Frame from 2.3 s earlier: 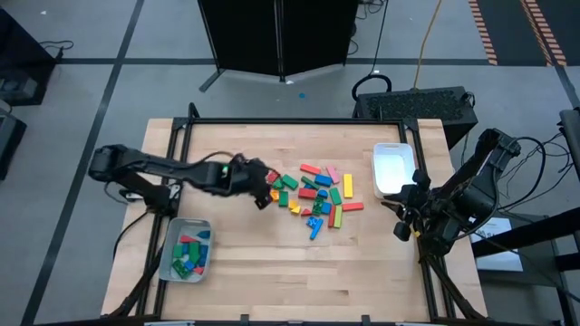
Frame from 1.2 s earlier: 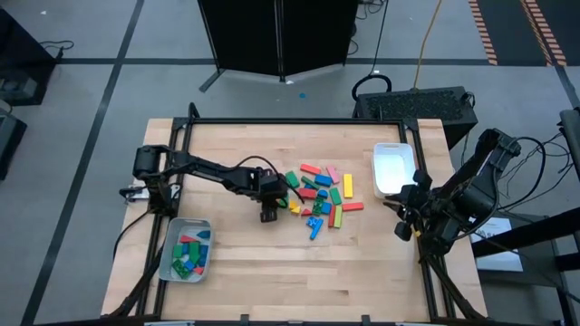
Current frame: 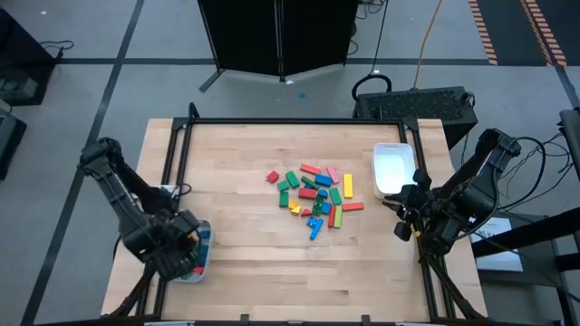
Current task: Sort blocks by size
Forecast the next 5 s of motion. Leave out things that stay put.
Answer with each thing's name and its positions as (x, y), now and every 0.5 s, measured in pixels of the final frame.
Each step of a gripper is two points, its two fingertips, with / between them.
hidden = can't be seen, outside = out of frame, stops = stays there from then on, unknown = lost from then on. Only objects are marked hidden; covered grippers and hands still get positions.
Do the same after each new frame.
small yellow block: (191, 239) (194, 245) (198, 251) stops
red cube: (273, 177) (273, 177) (273, 177) (273, 177) (273, 177) (273, 175) (273, 173) (257, 187) hidden hidden hidden
robot's left gripper: (188, 235)/(193, 240) (180, 227)/(196, 240) (221, 159)/(241, 168) (251, 149)/(263, 157) (262, 167)/(273, 175) (268, 173)/(277, 182) (269, 173)/(273, 177) (250, 193)/(254, 198) (187, 228)/(192, 233) (174, 235)/(188, 246) (234, 184)/(249, 194)

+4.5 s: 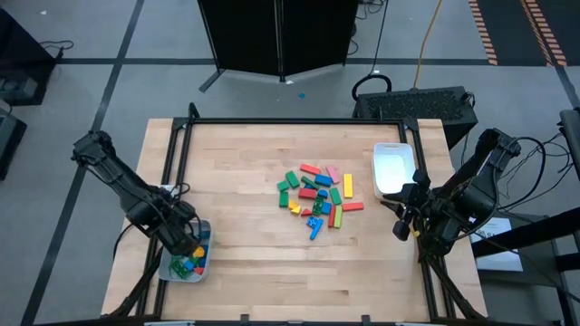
short green block: (283, 186) (283, 186) (283, 186) (283, 186) (283, 182) hidden hidden hidden hidden hidden (184, 242)
robot's left gripper: (174, 235)/(188, 246) (234, 184)/(249, 194) (272, 178)/(281, 191) (279, 175)/(287, 188) (279, 178)/(285, 187) (279, 183)/(282, 188) (230, 222)/(233, 229) (176, 237)/(181, 244) (171, 240)/(182, 257) (243, 196)/(255, 209) (273, 186)/(276, 205)

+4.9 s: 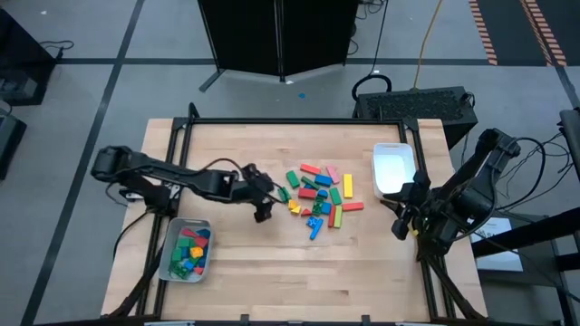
green rectangular block: (284, 194) hidden hidden hidden hidden hidden hidden hidden hidden (193, 257) (193, 257)
robot's left gripper: (271, 183)/(276, 202) (285, 181)/(284, 200) (291, 183)/(285, 202) (289, 190)/(283, 207) (286, 197)/(282, 206) (284, 198)/(282, 204) (268, 212)/(267, 219) (210, 235)/(212, 242) (188, 235)/(195, 248) (237, 199)/(250, 214) (285, 186)/(294, 201)

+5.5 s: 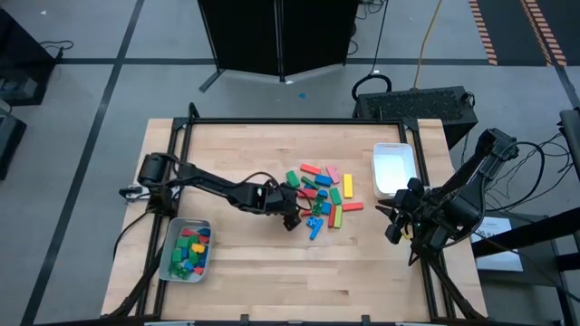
robot's left gripper: (289, 198)/(298, 211) (291, 196)/(300, 207) (302, 197)/(307, 210) (298, 195)/(303, 212) (299, 200)/(303, 216) (297, 188)/(303, 203) (298, 196)/(299, 199) (296, 210)/(297, 210) (246, 221)/(246, 221) (187, 249)/(187, 249) (183, 245)/(190, 254)

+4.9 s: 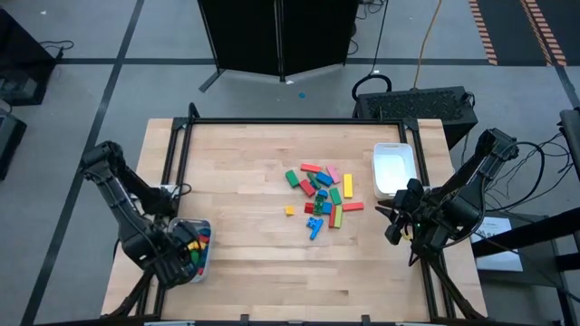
robot's left gripper: (178, 249)/(184, 257) (232, 201)/(242, 208) (275, 204)/(278, 215) (289, 201)/(291, 213) (291, 207)/(292, 218) (290, 213)/(290, 216) (297, 214)/(297, 214) (283, 203)/(283, 203) (265, 205)/(266, 208) (275, 208)/(278, 220) (283, 206)/(286, 217)

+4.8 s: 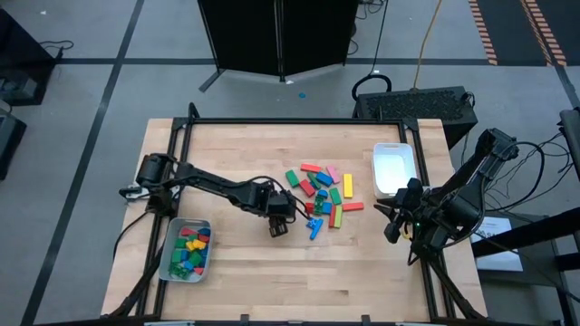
robot's left gripper: (279, 205)/(283, 217) (283, 207)/(286, 219) (285, 211)/(287, 218) (242, 218)/(245, 225) (189, 243)/(193, 249) (171, 246)/(179, 256) (202, 213)/(217, 225) (262, 166)/(270, 180) (284, 156)/(289, 170) (289, 166)/(281, 180) (293, 170)/(283, 181)

